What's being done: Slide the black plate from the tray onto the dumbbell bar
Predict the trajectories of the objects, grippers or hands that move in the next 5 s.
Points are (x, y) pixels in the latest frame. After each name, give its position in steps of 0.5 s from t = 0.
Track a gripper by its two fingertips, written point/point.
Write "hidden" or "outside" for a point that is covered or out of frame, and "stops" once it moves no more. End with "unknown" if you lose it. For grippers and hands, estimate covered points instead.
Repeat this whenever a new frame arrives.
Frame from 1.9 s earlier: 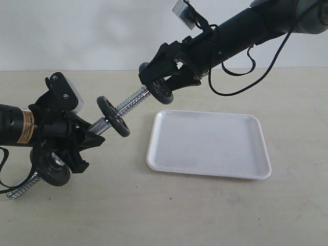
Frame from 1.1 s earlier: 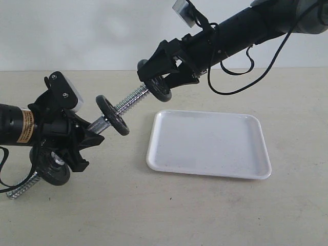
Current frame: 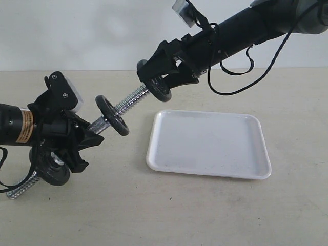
black weight plate: (154, 81) (154, 80) (151, 79) (149, 76) (148, 73) (141, 67) (141, 68) (141, 70) (135, 76) (127, 83) (122, 86)
chrome dumbbell bar with plates: (83, 138) (83, 138) (82, 137) (80, 135) (80, 133) (76, 129) (76, 129) (76, 130) (75, 130) (76, 130) (78, 128)
robot's left gripper: (96, 130)/(102, 139) (96, 130)/(102, 139) (95, 129)/(101, 138) (94, 126)/(100, 135) (93, 124)/(99, 132) (87, 118)/(94, 126) (87, 118)/(94, 127) (87, 118)/(94, 127) (83, 120)/(90, 129) (86, 120)/(93, 128) (89, 118)/(96, 127)
robot's right gripper: (140, 76)/(159, 85) (140, 76)/(159, 84) (136, 72)/(156, 83) (133, 69)/(154, 81) (132, 66)/(153, 79) (127, 59)/(147, 75) (127, 60)/(148, 77) (127, 61)/(148, 77) (118, 69)/(140, 84) (112, 74)/(135, 88) (104, 79)/(129, 92)

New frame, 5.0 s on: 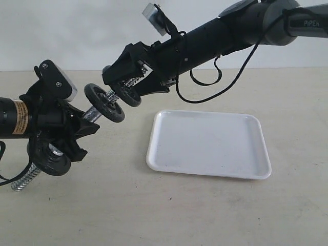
black weight plate: (122, 86) (121, 87) (119, 88) (117, 88) (116, 87) (90, 106) (70, 111) (70, 105) (72, 95) (108, 97) (120, 100)
chrome dumbbell bar with plates: (78, 128) (78, 128) (77, 128) (77, 128) (76, 128) (58, 139) (41, 147) (47, 147) (55, 136) (91, 137) (105, 137)
robot's left gripper: (89, 118)/(96, 127) (89, 118)/(96, 126) (89, 118)/(96, 127) (88, 118)/(95, 126) (87, 117)/(94, 126) (58, 130)/(67, 137) (49, 133)/(59, 139) (51, 134)/(62, 137) (46, 133)/(58, 133) (101, 126)/(111, 127) (100, 119)/(110, 119)
robot's right gripper: (105, 79)/(129, 92) (104, 80)/(129, 92) (102, 79)/(129, 93) (101, 77)/(129, 93) (100, 75)/(129, 92) (104, 76)/(134, 91) (127, 104)/(159, 108) (168, 123)/(169, 123) (187, 128)/(187, 128) (199, 126)/(199, 126) (199, 116)/(199, 116)

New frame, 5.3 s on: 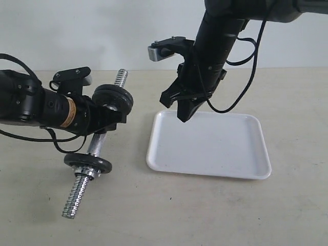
black weight plate: (114, 98) (128, 106) (129, 108) (126, 107) (127, 107) (130, 108) (135, 108) (142, 109) (147, 110) stops
chrome dumbbell bar with plates: (100, 134) (109, 137) (112, 137) (114, 137) (115, 137) (117, 137) (122, 138) (131, 139) (137, 139) stops
robot's left gripper: (105, 123)/(115, 122) (121, 130)/(130, 130) (117, 128)/(126, 126) (118, 128)/(127, 125) (121, 128)/(131, 126) (123, 130)/(132, 128) (123, 130)/(133, 128) (125, 108)/(138, 105) (125, 108)/(138, 105) (114, 67)/(129, 65) (87, 8)/(89, 8)
robot's right gripper: (182, 120)/(182, 120) (182, 120)/(182, 120) (183, 120)/(183, 120) (183, 122)/(183, 122) (183, 122)/(183, 122) (184, 122)/(184, 122) (184, 122)/(184, 122) (184, 122)/(184, 122) (184, 122)/(184, 122) (194, 91)/(194, 91) (217, 19)/(217, 19)

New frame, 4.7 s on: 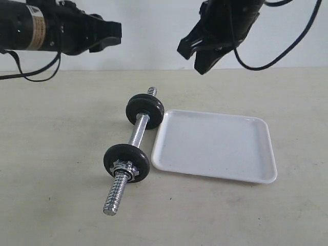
robot's left gripper: (107, 39)/(121, 38) outside outside outside outside outside outside outside outside stops
robot's right gripper: (200, 70)/(200, 70) outside outside outside outside outside (324, 170)/(324, 170) (325, 169)/(325, 169) (325, 169)/(325, 169) outside outside

